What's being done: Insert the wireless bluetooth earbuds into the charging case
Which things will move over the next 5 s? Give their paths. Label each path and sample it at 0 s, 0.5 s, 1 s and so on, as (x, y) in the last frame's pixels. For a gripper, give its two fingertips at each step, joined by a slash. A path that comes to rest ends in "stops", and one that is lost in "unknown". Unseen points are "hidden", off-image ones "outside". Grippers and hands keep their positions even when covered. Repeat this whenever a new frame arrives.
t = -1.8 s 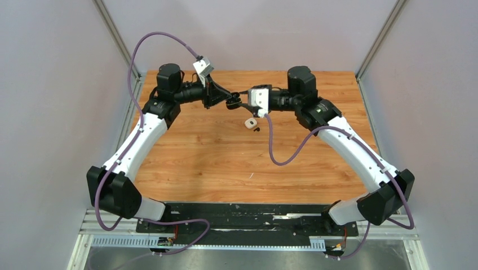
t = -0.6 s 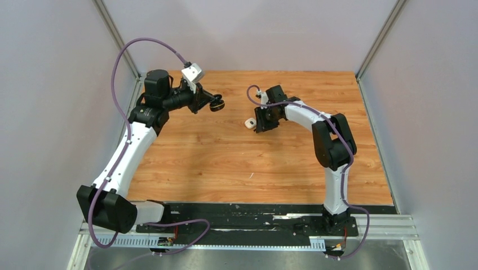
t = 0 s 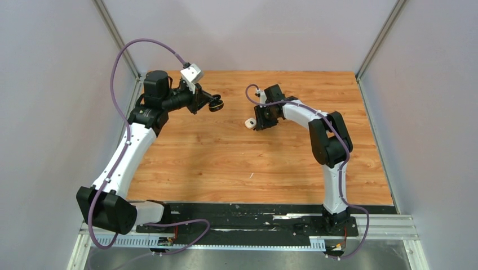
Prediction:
black charging case: (216, 104) (216, 104) (216, 104) (221, 103) (204, 98) (192, 85) (178, 67) (178, 72) (182, 85) (184, 89) (186, 92)
black earbud: (257, 130) hidden hidden (161, 174) (147, 181) (146, 181) (146, 181) (146, 181) (146, 181) hidden hidden
robot's left gripper: (212, 97)/(213, 98) (212, 97)/(213, 98) (212, 97)/(213, 98) (219, 98)/(220, 99) (201, 93)/(202, 93) (186, 80)/(188, 81) (170, 60)/(172, 61) (168, 66)/(170, 67) (174, 79)/(176, 79) (175, 82)/(177, 83) (177, 86)/(179, 87)
robot's right gripper: (257, 130)/(261, 129) (256, 129)/(259, 128) (258, 126)/(258, 126) (261, 92)/(261, 92) (251, 108)/(254, 103) (229, 119)/(232, 112) (189, 149)/(192, 140) (159, 172)/(161, 161) (148, 176)/(150, 166) (144, 181)/(145, 170) (145, 184)/(146, 171)

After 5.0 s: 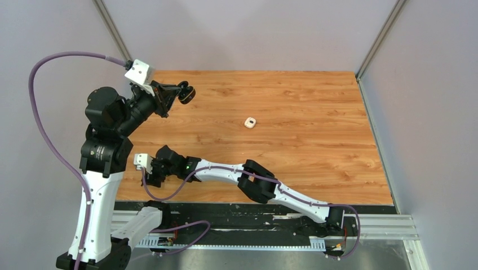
black charging case: (186, 92) (187, 95) (187, 99) (185, 103) (182, 106) (176, 107) (177, 99) (175, 91) (174, 91) (172, 96) (175, 96)
robot's left gripper: (178, 86)/(179, 87) (180, 88)/(181, 89) (180, 93)/(181, 93) (176, 98)/(178, 98) (177, 98)/(178, 99) (170, 99)/(171, 100) (170, 91)/(172, 92) (168, 84)/(170, 85) (167, 84)/(169, 85) (165, 89)/(166, 90) (166, 89)/(168, 90)
robot's right gripper: (145, 184)/(146, 171) (142, 179)/(142, 167) (133, 186)/(129, 171) (139, 186)/(133, 172) (144, 176)/(141, 165) (160, 153)/(160, 143) (177, 141)/(180, 131) (178, 145)/(178, 137) (175, 152)/(172, 143) (158, 156)/(156, 143) (159, 145)/(159, 133)

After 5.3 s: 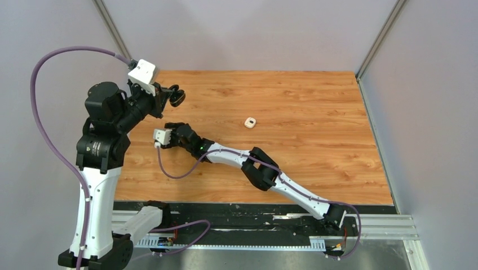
black charging case: (176, 96) (178, 93) (180, 93) (182, 94) (182, 95) (181, 95) (181, 95) (182, 95) (182, 96) (180, 98) (187, 104)
robot's left gripper: (169, 89)/(171, 90) (171, 86)/(172, 87) (172, 85)/(174, 86) (175, 87)/(177, 87) (175, 87)/(177, 88) (175, 88)/(176, 88) (175, 88)/(176, 89) (175, 88)/(177, 89) (175, 89)/(177, 89) (172, 90)/(173, 91) (179, 93)/(181, 93)
robot's right gripper: (169, 134)/(172, 123) (195, 120)/(199, 110) (216, 113)/(218, 103) (206, 126)/(206, 118) (205, 128)/(206, 121) (207, 126)/(208, 117) (212, 126)/(213, 117) (213, 128)/(213, 120) (212, 126)/(212, 119) (209, 129)/(208, 126) (217, 130)/(217, 129)

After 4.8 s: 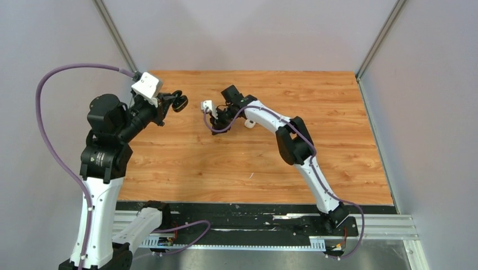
black charging case: (179, 101) (203, 109) (222, 114) (228, 108) (227, 111) (228, 113) (229, 114) (229, 113) (229, 113) stops
robot's left gripper: (173, 94)/(174, 95) (199, 102)/(200, 103) (225, 109)/(225, 111) (225, 101)/(226, 102) (224, 102)/(225, 104) (225, 106)/(225, 107) (225, 106)/(226, 107) (225, 106)/(226, 108) (225, 107)/(226, 108) stops
robot's right gripper: (213, 133)/(213, 131) (237, 109)/(237, 109) (239, 113)/(239, 112) (230, 111)/(231, 111) (223, 116)/(224, 115) (222, 113)/(223, 112) (222, 113)/(224, 112) (223, 114)/(224, 113) (224, 117)/(225, 115) (224, 115)/(226, 113) (226, 112)/(229, 109)

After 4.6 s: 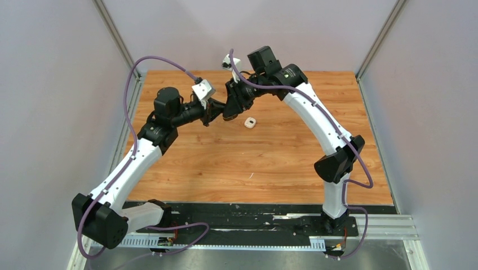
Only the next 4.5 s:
black charging case: (230, 114) (232, 117) (233, 119) (237, 113) (241, 110) (240, 109) (239, 108) (238, 109) (247, 114) (266, 131)
robot's left gripper: (227, 106)/(228, 108) (229, 110)/(230, 111) (229, 112)/(230, 113) (234, 107)/(235, 108) (239, 103)/(239, 104) (237, 98)/(239, 104) (233, 86)/(238, 99) (239, 99)/(239, 104) (238, 99)/(236, 106) (215, 105)/(228, 112)
robot's right gripper: (225, 114)/(227, 112) (225, 112)/(229, 108) (233, 111)/(239, 102) (251, 135)/(253, 120) (241, 121)/(241, 111) (240, 116)/(240, 113) (240, 115)/(240, 112) (239, 113)/(240, 110) (242, 110)/(243, 107) (267, 142)/(269, 142)

